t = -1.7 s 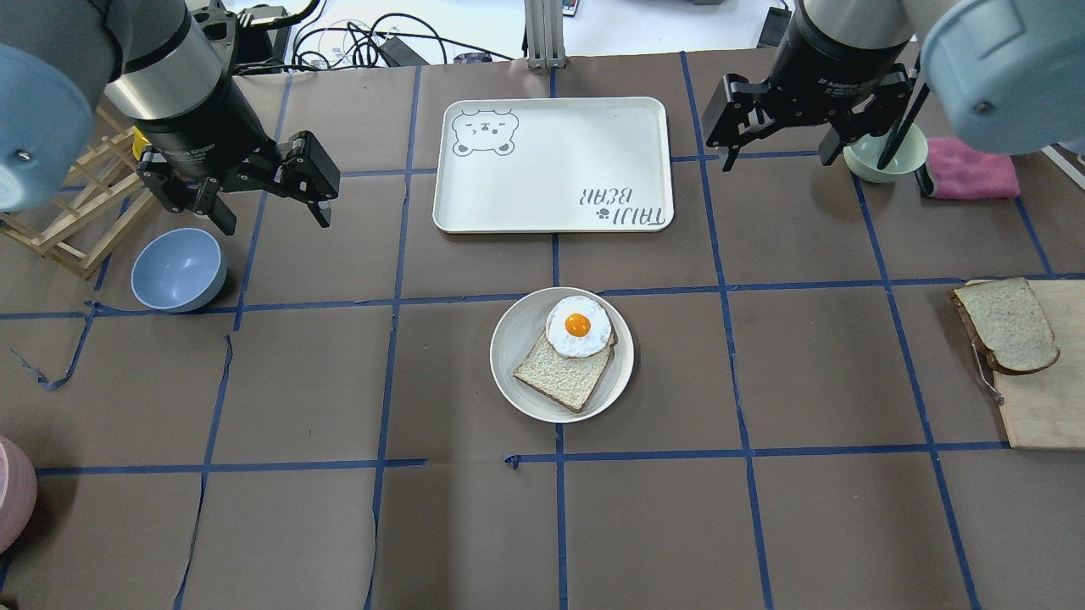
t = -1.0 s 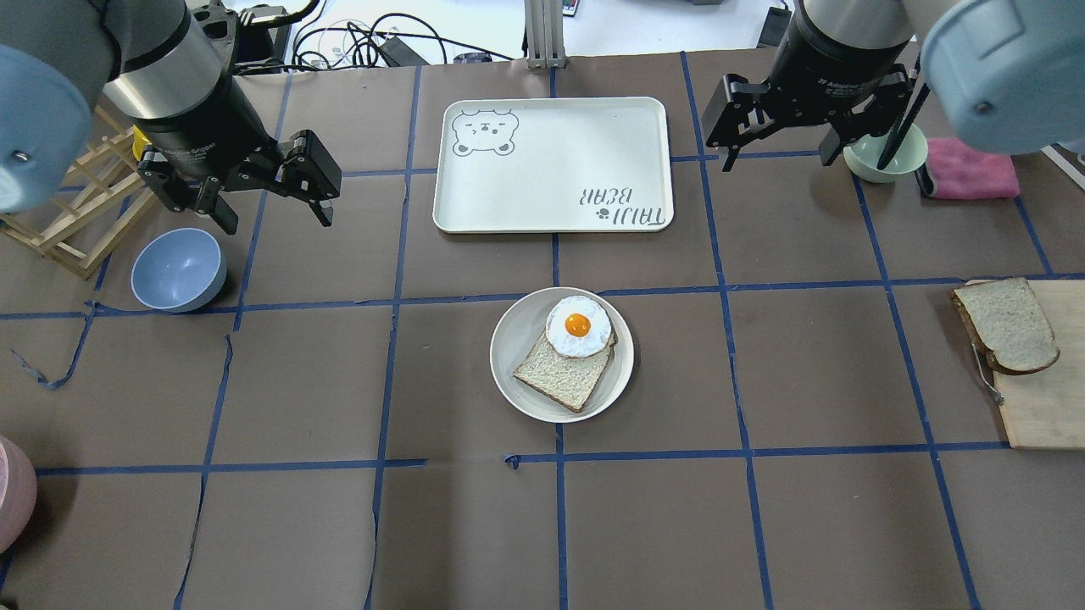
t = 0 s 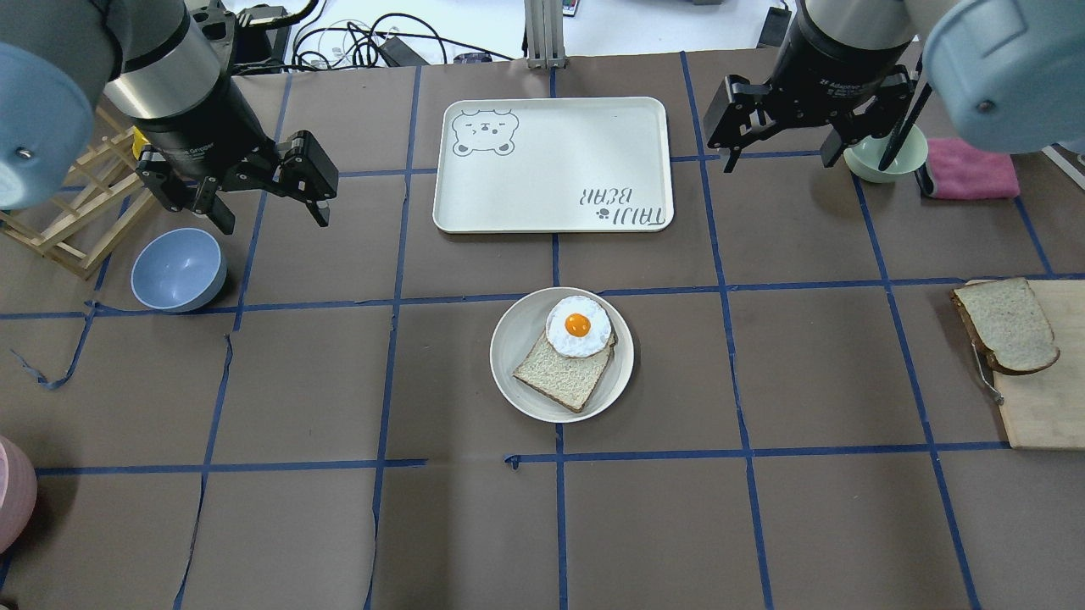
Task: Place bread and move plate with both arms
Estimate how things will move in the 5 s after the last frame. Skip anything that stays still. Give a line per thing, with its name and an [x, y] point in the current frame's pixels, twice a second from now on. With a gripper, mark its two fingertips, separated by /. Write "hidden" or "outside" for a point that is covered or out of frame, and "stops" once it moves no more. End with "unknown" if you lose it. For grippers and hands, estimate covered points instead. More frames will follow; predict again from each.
robot's left gripper: [236, 228]/[323, 221] [244, 237]/[329, 230] [252, 241]/[335, 233] [248, 245]/[333, 237] [244, 264]/[329, 256] stops
robot's right gripper: [729, 164]/[821, 160] [729, 164]/[822, 160] [730, 165]/[822, 160] [731, 164]/[824, 160] [753, 156]/[845, 152] [860, 156]/[949, 149] [997, 240]/[1072, 240] [1044, 312]/outside [1029, 320]/[1071, 326] [1016, 320]/[1046, 324] [1023, 319]/[1039, 321]

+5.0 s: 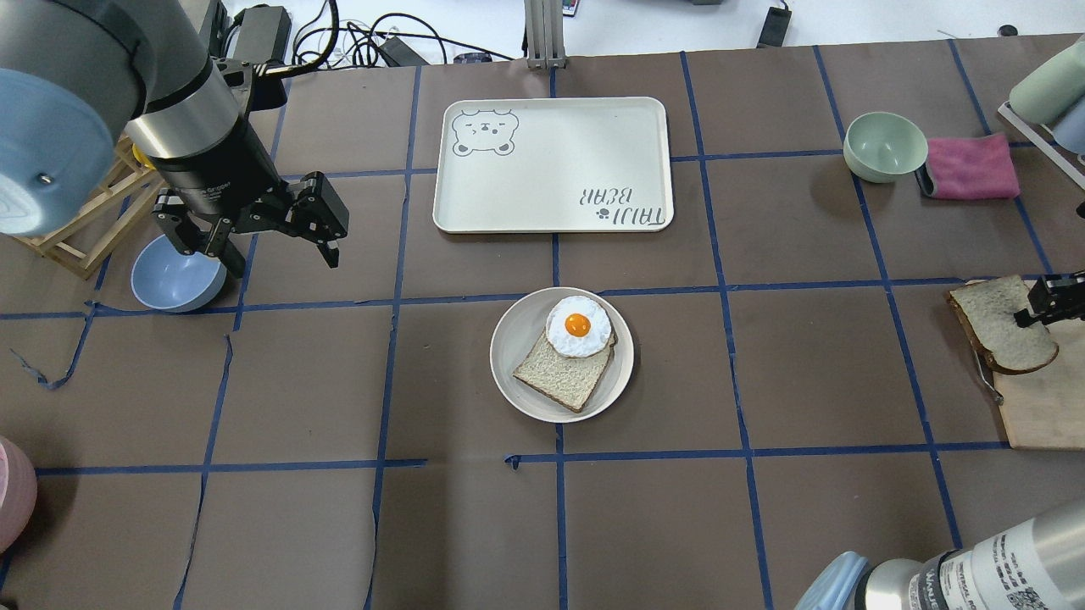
bread slice with dark crust: [1004, 324] [1015, 309] [1025, 293] [958, 259] [785, 274] [603, 294] [578, 312] [560, 330] [547, 345] [558, 342] [559, 342]
robot's right gripper: [1025, 319]/[1038, 320] [1037, 312]/[1046, 313] [1056, 283]/[1064, 284] [991, 246]/[1000, 247] [822, 231]/[831, 232] [625, 278]/[634, 282] [559, 335]/[566, 339] [561, 328]/[568, 332] [568, 338]/[575, 342] [584, 322]/[614, 339] [576, 285]/[634, 317]

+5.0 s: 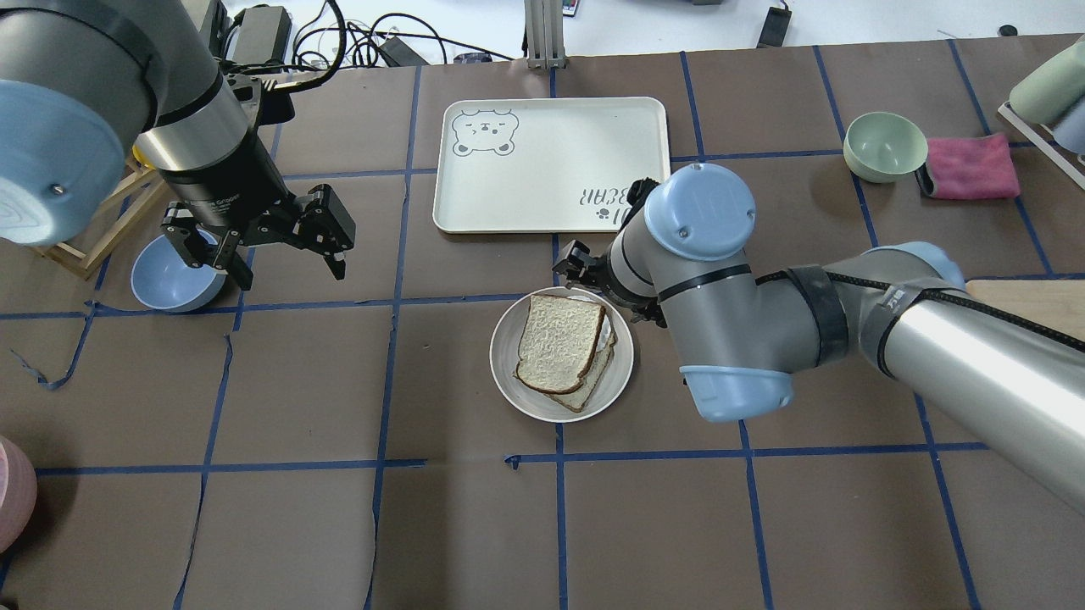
robot's left gripper: [254, 284]/[339, 274] [248, 282]/[333, 272] [255, 259]/[337, 253] [296, 262]/[372, 255] [375, 282]/[443, 281] [421, 319]/[477, 320] [453, 336]/[497, 337] [470, 344]/[510, 345] [475, 347]/[508, 348] [483, 352]/[502, 352] [492, 349]/[495, 349]
robot's right gripper: [576, 281]/[635, 313] [612, 236]/[681, 257] [687, 172]/[769, 177] [723, 153]/[816, 150] [738, 152]/[831, 143] stops

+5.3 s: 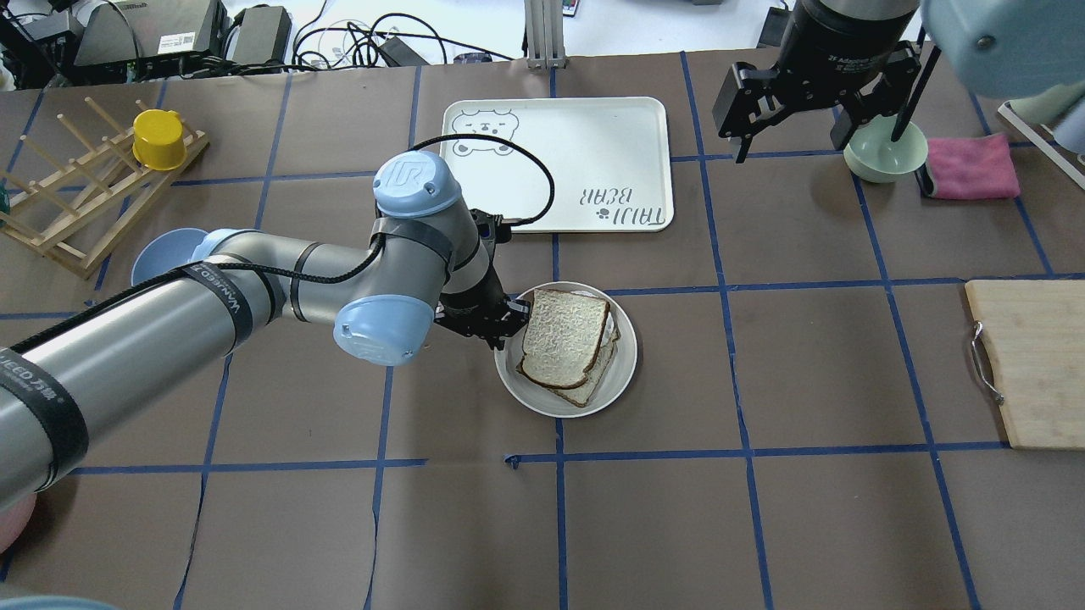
bread slice with dark crust: [565, 337] [567, 302] [553, 252] [553, 201] [553, 149] stops
round white plate: [566, 349] [567, 312] [554, 261] [556, 208] [557, 156] [558, 150] [559, 154] stops
pale square bread slice: [570, 359] [573, 322] [559, 271] [560, 217] [561, 163] stops
fried egg: [583, 320] [585, 293] hidden hidden hidden hidden hidden hidden hidden hidden hidden
robot's left gripper: [496, 344]/[499, 344] [499, 316]/[502, 316] [482, 267]/[484, 267] [479, 196]/[481, 195] [492, 164]/[495, 163] [498, 168]/[501, 166] [478, 169]/[510, 153] [412, 155]/[469, 136] [376, 168]/[442, 152] [329, 225]/[404, 213] [295, 270]/[375, 260]

